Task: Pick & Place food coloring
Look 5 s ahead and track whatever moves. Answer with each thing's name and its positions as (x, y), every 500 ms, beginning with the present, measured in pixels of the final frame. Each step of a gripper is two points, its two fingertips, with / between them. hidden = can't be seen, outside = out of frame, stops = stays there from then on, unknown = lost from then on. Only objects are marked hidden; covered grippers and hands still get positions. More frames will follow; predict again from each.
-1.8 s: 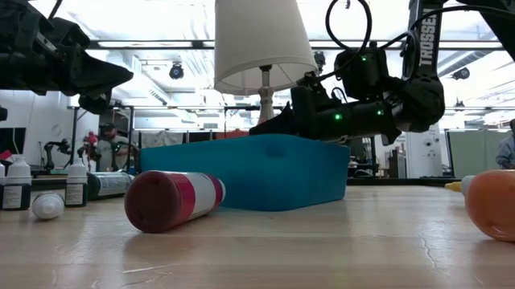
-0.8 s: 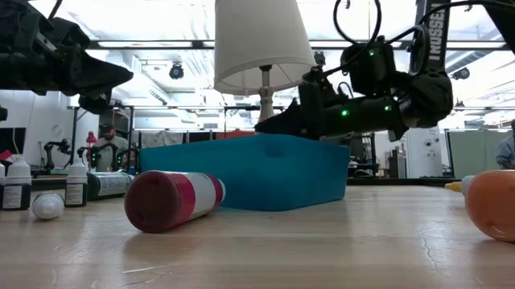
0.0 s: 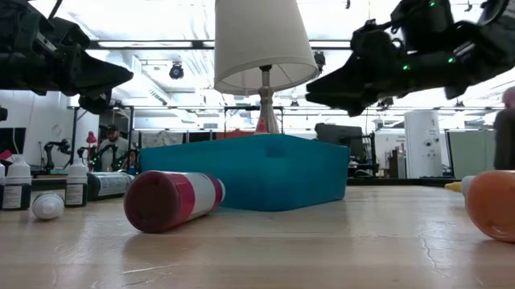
robot's right gripper: (306, 89)/(305, 96) (334, 97)/(334, 107) (346, 80)/(342, 93) (360, 62)/(357, 78) (382, 67)/(382, 85) (437, 100)/(443, 115) (446, 140)/(457, 148) (458, 159)/(470, 164) (463, 169)/(475, 170) (460, 184)/(471, 185) (463, 196)/(474, 195)

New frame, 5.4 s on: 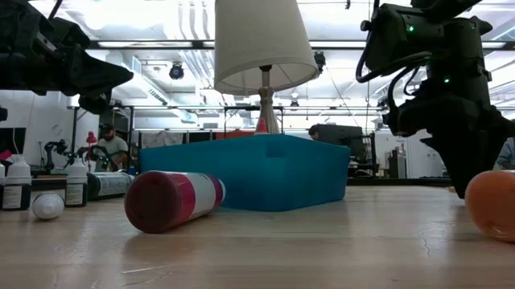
orange bottle with yellow nozzle: (497, 188) (467, 163) (438, 139) (405, 119) (365, 104) (340, 96) hidden hidden hidden hidden hidden
robot's right gripper: (467, 200)/(474, 199) (460, 192)/(466, 192) (419, 153)/(426, 156) (357, 108)/(362, 114) (322, 81)/(326, 87) (312, 72)/(316, 75) (292, 70)/(295, 73) (297, 75)/(297, 75) (297, 76)/(297, 76) (282, 49)/(282, 50) (301, 47)/(295, 58)

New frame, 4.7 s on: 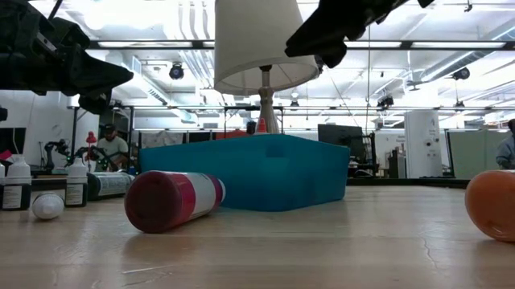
robot's right gripper: (287, 46)/(286, 51) (310, 45)/(298, 56) (313, 67)/(296, 73) (299, 87)/(278, 87) (297, 124)/(271, 120) (297, 130)/(271, 125) (285, 145)/(259, 139) (278, 143)/(253, 136) (287, 161)/(260, 154) (290, 166)/(263, 159) (295, 174)/(267, 167)

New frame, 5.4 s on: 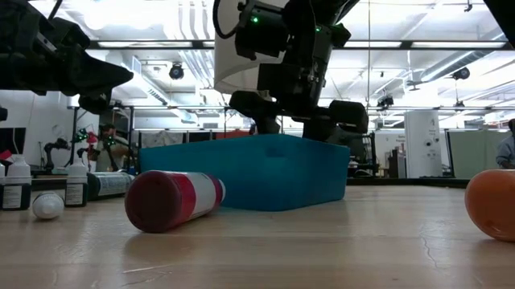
orange bottle with yellow nozzle: hidden hidden hidden hidden (260, 130) (277, 74) (315, 66) (348, 79) (356, 85) (358, 96) (366, 110)
robot's right gripper: (291, 174)/(264, 167) (286, 187)/(259, 180) (282, 187)/(265, 182) (274, 179)/(264, 177) (269, 135)/(260, 132) (278, 67)/(272, 66) (315, 60)/(311, 62) (350, 78)/(349, 80) (353, 83)/(355, 85) (356, 101)/(359, 104) (362, 106)/(364, 109)

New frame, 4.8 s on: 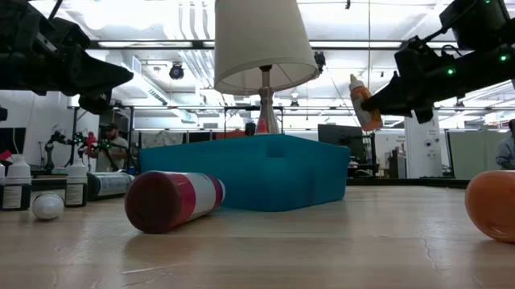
orange bottle with yellow nozzle: (365, 105) (366, 117) (351, 120) (344, 135) (337, 143) (330, 152) (322, 160) (319, 160) (322, 161) (327, 161) (334, 155)
robot's right gripper: (361, 107)/(364, 109) (363, 120)/(365, 122) (347, 124)/(349, 126) (339, 139)/(342, 141) (335, 140)/(337, 142) (325, 149)/(328, 151) (320, 166)/(323, 167) (317, 171)/(320, 171) (322, 172)/(325, 173) (328, 173)/(330, 174) (328, 173)/(330, 173)

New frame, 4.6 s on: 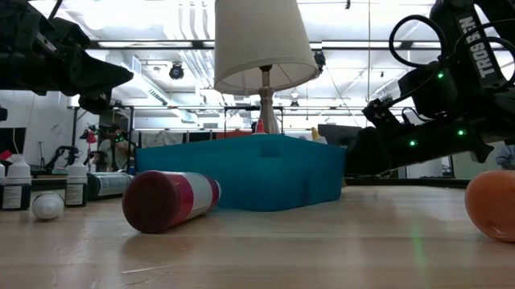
orange bottle with yellow nozzle: (327, 161) (335, 154) (344, 130) (355, 88) (372, 62) (395, 36) (410, 22) (394, 10) (366, 12) (342, 45) (312, 87)
robot's right gripper: (328, 174)/(330, 174) (328, 172)/(331, 172) (341, 132)/(342, 134) (353, 94)/(351, 98) (369, 68)/(363, 74) (402, 31)/(388, 39) (418, 23)/(401, 31) (400, 8)/(384, 17) (373, 31)/(357, 39) (341, 51)/(326, 59) (299, 89)/(286, 95)

